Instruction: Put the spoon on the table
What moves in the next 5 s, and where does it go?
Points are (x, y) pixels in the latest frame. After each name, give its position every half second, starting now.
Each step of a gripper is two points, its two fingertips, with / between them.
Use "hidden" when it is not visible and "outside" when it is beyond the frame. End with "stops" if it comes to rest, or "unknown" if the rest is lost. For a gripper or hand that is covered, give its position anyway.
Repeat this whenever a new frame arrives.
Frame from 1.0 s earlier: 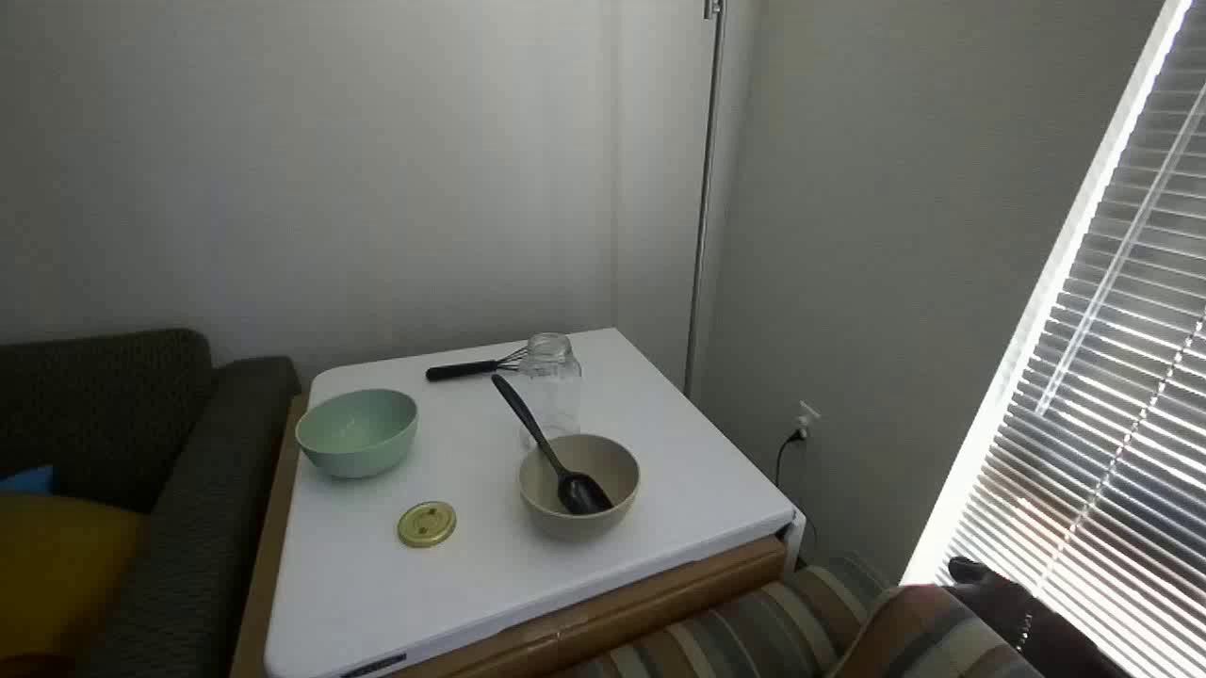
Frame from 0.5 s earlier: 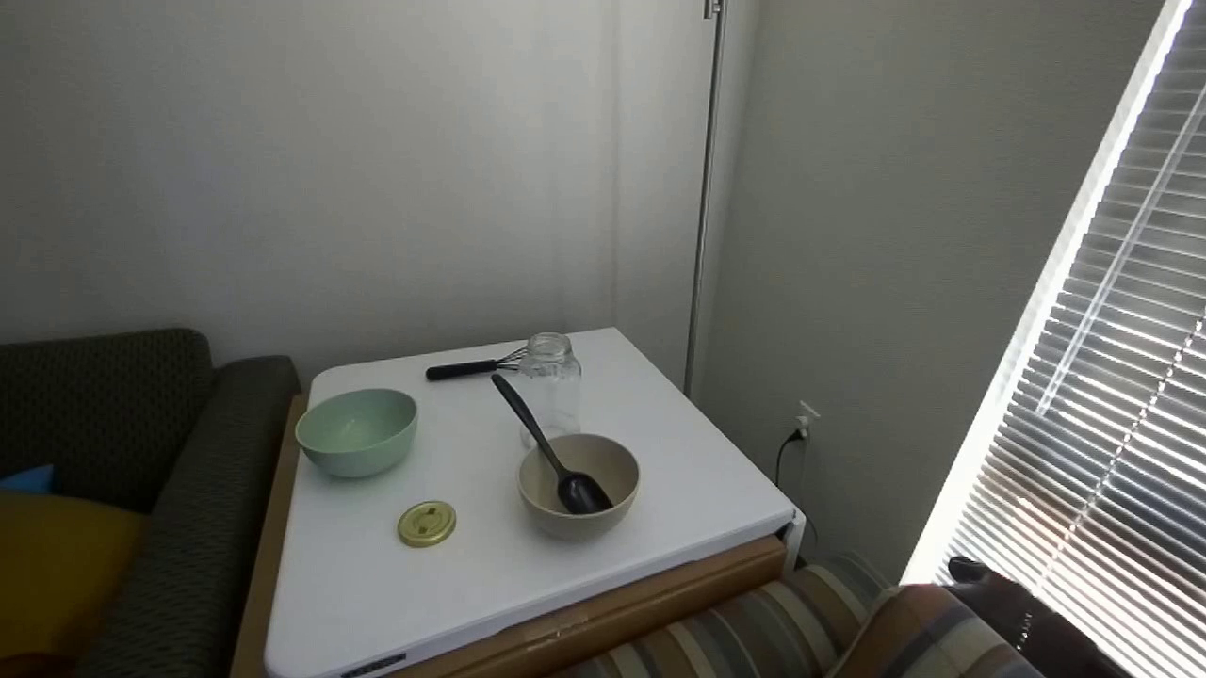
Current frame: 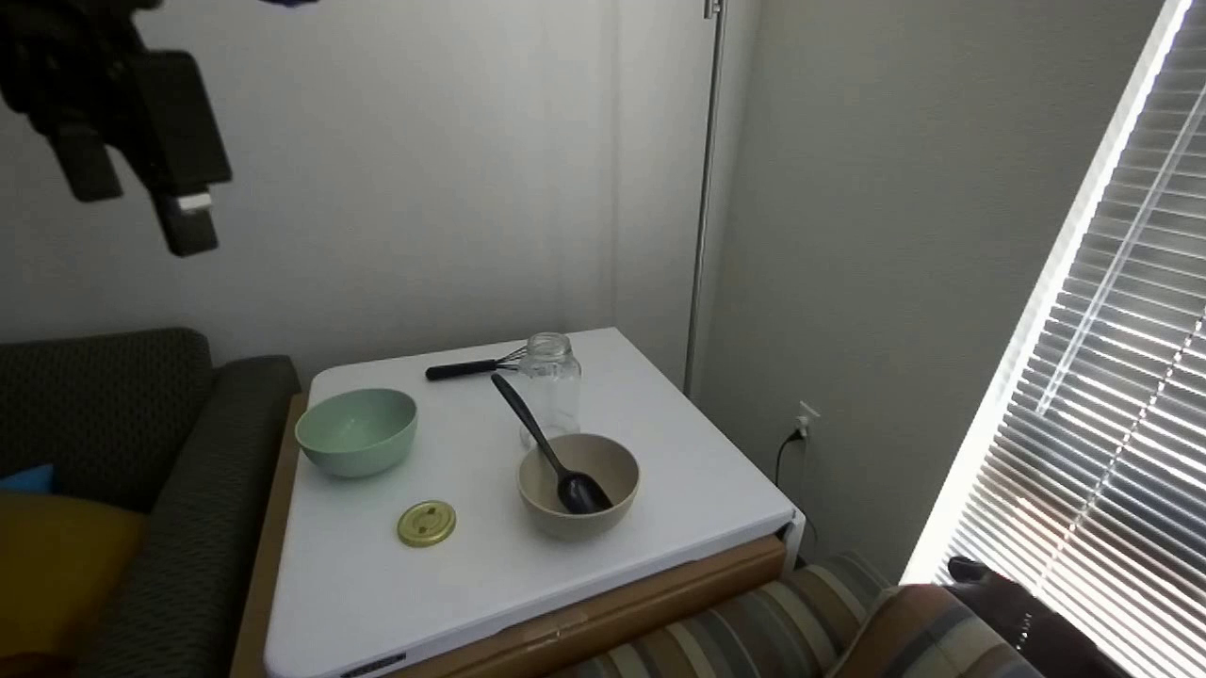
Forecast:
gripper: (201, 240)/(110, 195) (330, 338)/(247, 312) (382, 339)/(297, 319) (494, 349)/(404, 346) (497, 361)/(409, 357) (510, 409)/(433, 409) (541, 392)/(470, 410) (541, 391)/(472, 410) (522, 389)/(456, 401) (553, 378)/(489, 393) (549, 414)/(486, 429)

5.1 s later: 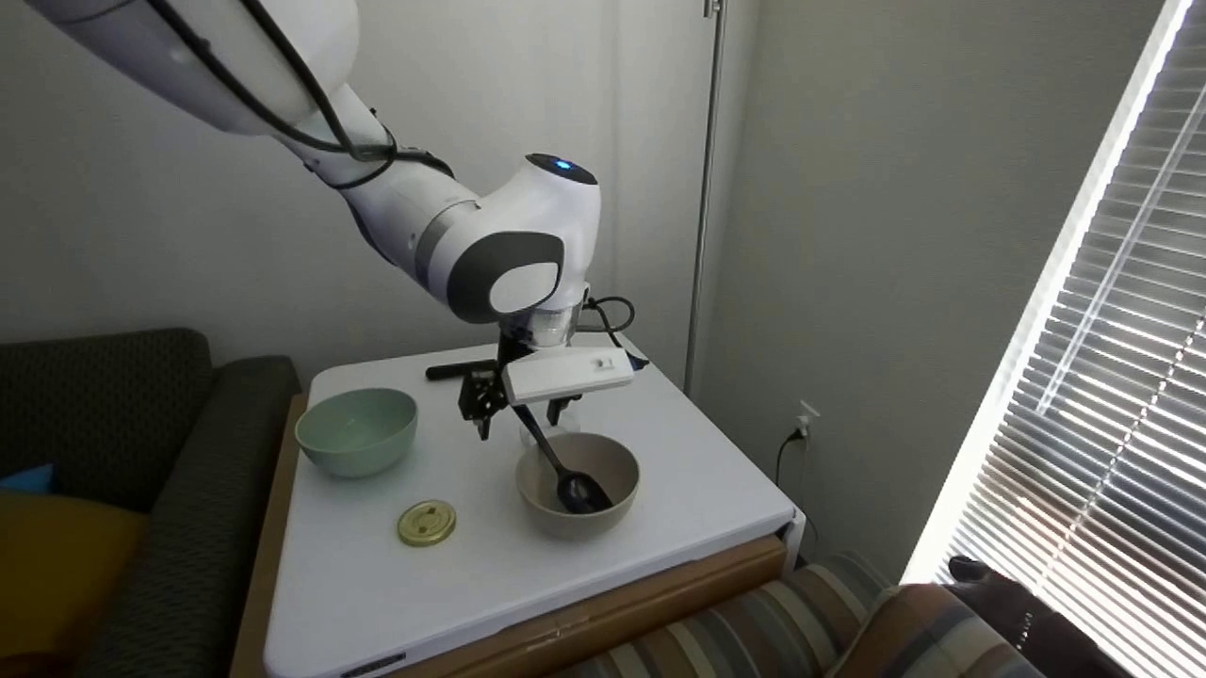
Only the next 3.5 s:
black serving spoon: (554, 454) (554, 454) (552, 458) (562, 422) (571, 386) (531, 444) (490, 502) (464, 541)
gripper: (549, 419)/(487, 434) (549, 420)/(501, 432) (538, 422)/(521, 426) (553, 387)/(548, 389) (545, 352)/(540, 354) (450, 403)/(444, 405) (460, 483)/(455, 485) (465, 480)/(443, 489)

